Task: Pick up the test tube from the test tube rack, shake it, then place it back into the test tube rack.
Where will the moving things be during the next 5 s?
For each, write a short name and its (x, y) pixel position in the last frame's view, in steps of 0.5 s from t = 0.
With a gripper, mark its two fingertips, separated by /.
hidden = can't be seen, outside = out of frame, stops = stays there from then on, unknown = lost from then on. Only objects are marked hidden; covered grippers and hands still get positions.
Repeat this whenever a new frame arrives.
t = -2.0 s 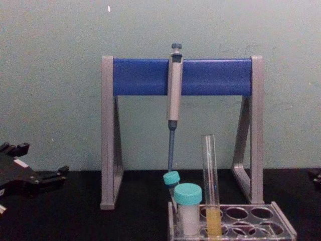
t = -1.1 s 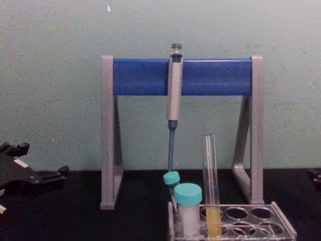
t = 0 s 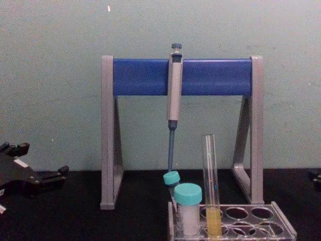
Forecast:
robot's right gripper: (312, 173)/outside (312, 172)/outside (311, 172)/outside (289, 172)/outside (251, 172)/(285, 155) (224, 176)/(252, 158) (209, 172)/(234, 156) (196, 176)/(221, 160) (193, 179)/(217, 163) (194, 177)/(217, 163) (200, 173)/(211, 165)

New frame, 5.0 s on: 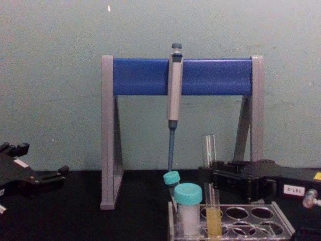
glass test tube with yellow liquid: (212, 195) (213, 194) (214, 191) (217, 186) (222, 173) (229, 140) (240, 126) (252, 126) (249, 129) (233, 127) (238, 117)
robot's right gripper: (200, 173)/(211, 165) (204, 171)/(210, 167) (205, 167)/(211, 163) (210, 162)/(216, 158) (217, 151)/(223, 146) (225, 113)/(232, 108) (230, 94)/(236, 91) (238, 94)/(245, 91) (254, 105)/(261, 101) (226, 94)/(232, 91) (234, 88)/(241, 85)

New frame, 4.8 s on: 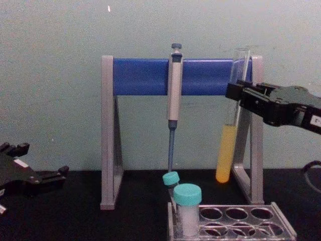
glass test tube with yellow liquid: (233, 115) (247, 119) (236, 120) (228, 116) (232, 112) (250, 116) (243, 126) (235, 122) (237, 107) (242, 107) (243, 108)
robot's right gripper: (230, 88)/(237, 85) (243, 92)/(250, 89) (244, 105)/(251, 102) (225, 86)/(232, 83) (230, 84)/(238, 81) (246, 86)/(253, 83) (251, 110)/(257, 106) (226, 88)/(233, 85) (239, 78)/(246, 76) (241, 80)/(248, 77) (241, 80)/(248, 77)

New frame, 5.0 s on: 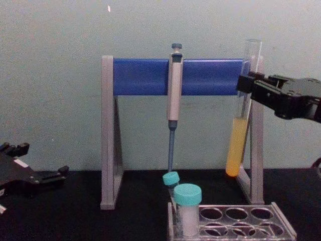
glass test tube with yellow liquid: (243, 108) (244, 109) (238, 123) (233, 143) (230, 151) (227, 158) (225, 168) (223, 177) (220, 185) (218, 192) (217, 195)
robot's right gripper: (241, 80)/(248, 77) (242, 81)/(249, 78) (236, 93)/(242, 89) (231, 111)/(237, 108) (228, 119)/(235, 116) (225, 126)/(232, 123) (222, 138)/(228, 135) (218, 151)/(225, 147) (215, 160)/(222, 156) (213, 169)/(219, 165) (213, 174)/(219, 169)

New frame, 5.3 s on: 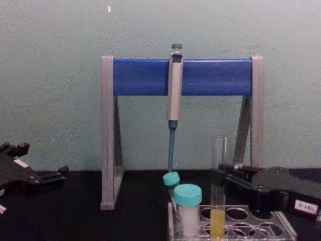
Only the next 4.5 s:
robot's right gripper: (213, 174)/(220, 170) (212, 175)/(220, 169) (203, 179)/(225, 165) (201, 181)/(229, 164) (208, 136)/(237, 119) (264, 104)/(305, 89) (290, 170)/outside (293, 200)/outside stops

